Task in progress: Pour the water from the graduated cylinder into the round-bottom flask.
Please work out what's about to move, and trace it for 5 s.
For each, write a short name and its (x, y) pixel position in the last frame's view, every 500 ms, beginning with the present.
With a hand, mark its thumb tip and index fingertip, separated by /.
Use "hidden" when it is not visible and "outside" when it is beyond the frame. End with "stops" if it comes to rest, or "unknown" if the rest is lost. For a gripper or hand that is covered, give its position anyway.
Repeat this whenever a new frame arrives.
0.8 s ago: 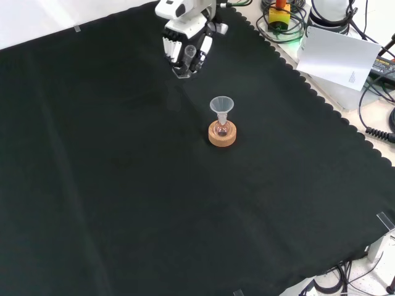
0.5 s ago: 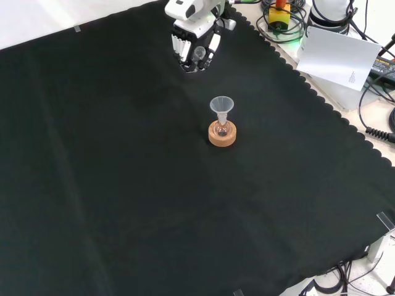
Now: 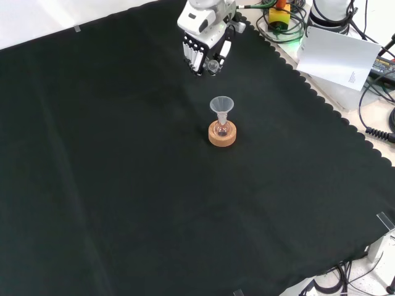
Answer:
clear graduated cylinder: (204, 63) (208, 67) (210, 70) (209, 70) (206, 68) (206, 70) (208, 72) (209, 73) (209, 73) stops
white five-fingered robot hand: (215, 70)/(199, 73) (218, 73)/(202, 80) (219, 76)/(203, 83) (218, 76)/(203, 83) (216, 74)/(200, 82) (217, 76)/(200, 83) (218, 77)/(201, 85) (219, 78)/(201, 86) (219, 77)/(201, 86) stops

